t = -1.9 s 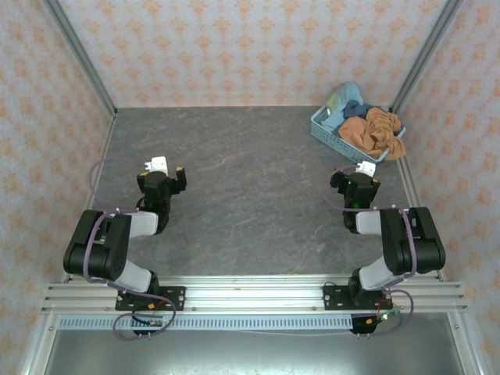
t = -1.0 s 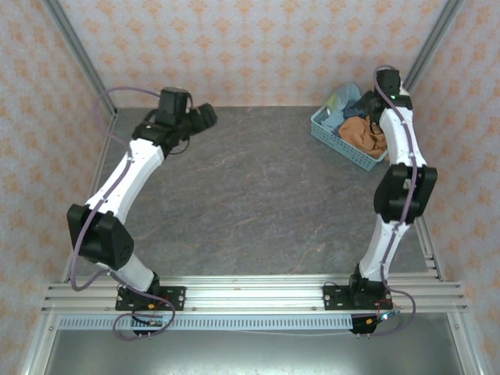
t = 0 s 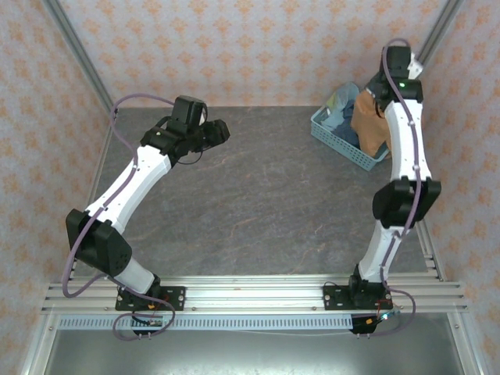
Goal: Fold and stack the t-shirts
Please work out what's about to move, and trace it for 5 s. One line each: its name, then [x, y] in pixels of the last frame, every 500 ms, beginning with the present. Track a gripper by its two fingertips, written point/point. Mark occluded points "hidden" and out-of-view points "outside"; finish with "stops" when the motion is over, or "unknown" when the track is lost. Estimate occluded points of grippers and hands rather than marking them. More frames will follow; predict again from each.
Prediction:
orange printed t-shirt: [375, 123] [300, 125] [246, 159] [220, 176] [221, 179] [226, 183] [225, 188] [222, 187] [221, 186] [220, 177] [207, 171]
robot's left gripper: [212, 137]/[225, 132] [192, 138]/[209, 130] [180, 168]/[200, 159] [208, 210]/[223, 203] [220, 223]/[220, 223] [215, 189]/[231, 183] [212, 191]/[229, 184] [264, 218]/[285, 220] [266, 206]/[266, 206] [227, 97]/[227, 97] [169, 104]/[169, 104]
robot's right gripper: [384, 90]/[384, 91] [302, 75]/[303, 76] [257, 152]/[275, 157] [273, 172]/[285, 177] [286, 173]/[286, 173] [276, 174]/[276, 174] [258, 186]/[271, 195] [313, 170]/[324, 182] [314, 172]/[323, 182] [301, 189]/[309, 198] [243, 194]/[253, 206]

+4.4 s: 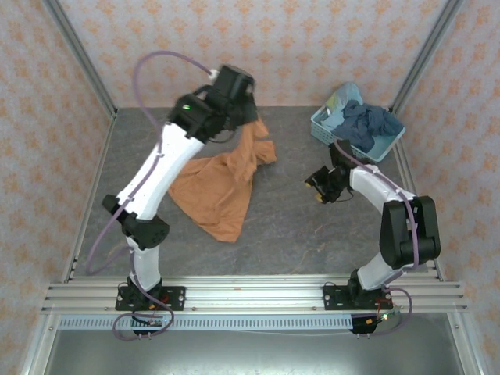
orange printed t-shirt: [223, 179] [207, 171] [208, 173] [219, 160] [231, 148] [238, 121] [221, 127] [252, 192] [252, 192] [252, 189] [243, 166]
robot's left gripper: [246, 110]/[246, 110] [170, 99]/[170, 99] [164, 120]/[164, 120] [161, 124]/[161, 124] [156, 123]/[156, 123] [152, 66]/[152, 66] [162, 94]/[162, 94] [182, 220]/[182, 220] [179, 217]/[179, 217] [179, 217]/[179, 217] [153, 153]/[153, 153]
robot's right gripper: [309, 186]/[316, 195] [248, 196]/[258, 206] [242, 170]/[248, 188] [240, 177]/[241, 194] [251, 183]/[251, 183] [298, 78]/[298, 78] [320, 113]/[320, 113] [315, 232]/[322, 241] [335, 236]/[346, 249] [333, 242]/[334, 243] [334, 141]/[334, 141]

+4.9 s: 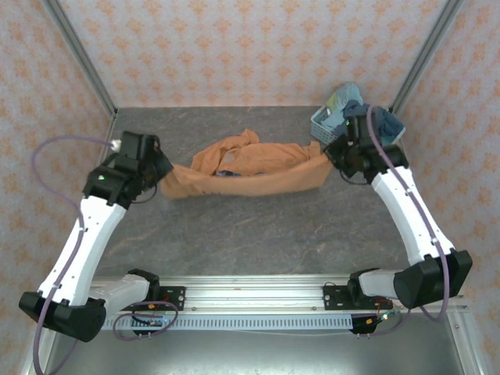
orange printed t-shirt: [248, 167] [226, 164] [214, 151] [213, 109] [209, 103] [215, 167] [228, 174] [236, 179] [239, 182] [243, 184] [241, 177]
robot's left gripper: [161, 165]/[161, 165] [69, 120]/[69, 120] [107, 58]/[107, 58] [91, 17]/[91, 17] [154, 156]/[154, 156] [185, 230]/[185, 230] [183, 239]/[183, 239] [169, 248]/[169, 248] [169, 263]/[181, 249] [172, 237]/[176, 232] [165, 204]/[167, 202]
robot's right gripper: [331, 156]/[331, 156] [360, 114]/[360, 114] [308, 75]/[308, 75] [315, 13]/[315, 13] [299, 118]/[299, 118] [303, 193]/[303, 193] [324, 208]/[324, 208] [335, 208]/[335, 208] [340, 211]/[340, 211] [334, 204]/[341, 209] [315, 200]/[320, 203]

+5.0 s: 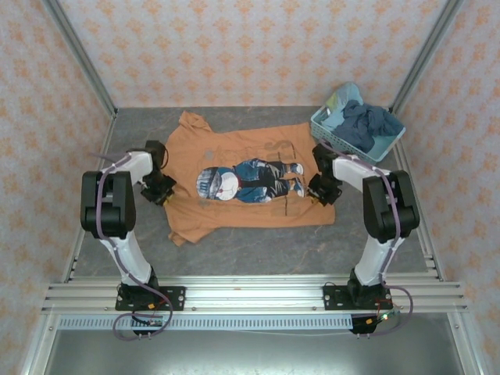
robot's left gripper: [165, 203]/[167, 201] [148, 200]/[156, 191] [161, 236]/[164, 220] [165, 231]/[165, 219] [169, 227]/[169, 220] [169, 220]/[169, 220] [170, 237]/[170, 237] [175, 253]/[175, 253] [178, 214]/[178, 214] [176, 177]/[176, 177] [176, 166]/[176, 166]
robot's right gripper: [315, 199]/[319, 202] [309, 186]/[317, 191] [316, 202]/[326, 209] [316, 204]/[325, 211] [316, 205]/[325, 212] [327, 208]/[335, 216] [323, 215]/[325, 217] [333, 224]/[333, 224] [330, 217]/[330, 217] [327, 198]/[327, 198] [323, 186]/[323, 186]

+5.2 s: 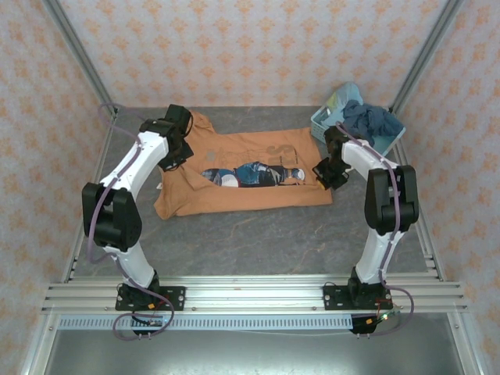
orange printed t-shirt: [241, 168] [241, 167] [241, 167] [241, 171] [243, 187] stops
robot's left gripper: [175, 162]/[175, 162] [177, 158]/[180, 157] [167, 195]/[174, 191] [167, 214]/[170, 212] [156, 222]/[166, 213] [188, 208]/[199, 198] [199, 194]/[200, 193] [210, 179]/[210, 179] [198, 172]/[209, 163] [181, 212]/[186, 207] [165, 223]/[170, 219]
robot's right gripper: [322, 186]/[322, 186] [319, 177]/[322, 180] [325, 182]/[331, 188] [322, 196]/[324, 197] [323, 211]/[331, 217] [312, 193]/[322, 202] [312, 192]/[321, 201] [316, 194]/[324, 202] [324, 191]/[332, 200] [327, 201]/[330, 204] [328, 201]/[328, 202]

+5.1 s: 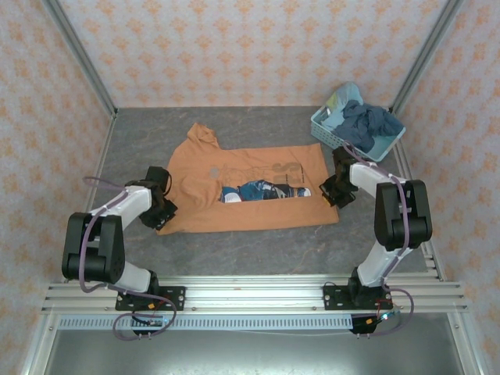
orange printed t-shirt: [243, 185] [243, 185] [239, 188] [235, 204] [235, 204] [235, 204] [235, 205] [235, 205] [235, 205] [235, 205] [236, 213]
robot's left gripper: [162, 224]/[166, 220] [166, 210]/[172, 205] [171, 220]/[176, 216] [161, 229]/[168, 224] [173, 143]/[181, 135] [181, 137]/[189, 131] [187, 143]/[192, 140] [188, 143]/[188, 143] [188, 136]/[188, 136] [185, 144]/[185, 144] [170, 165]/[170, 165]
robot's right gripper: [328, 201]/[329, 202] [327, 203]/[330, 206] [320, 218]/[323, 220] [316, 233]/[321, 238] [309, 167]/[315, 172] [309, 163]/[315, 168] [312, 163]/[318, 168] [315, 159]/[321, 165] [312, 159]/[318, 164] [317, 163]/[317, 163] [323, 168]/[323, 168]

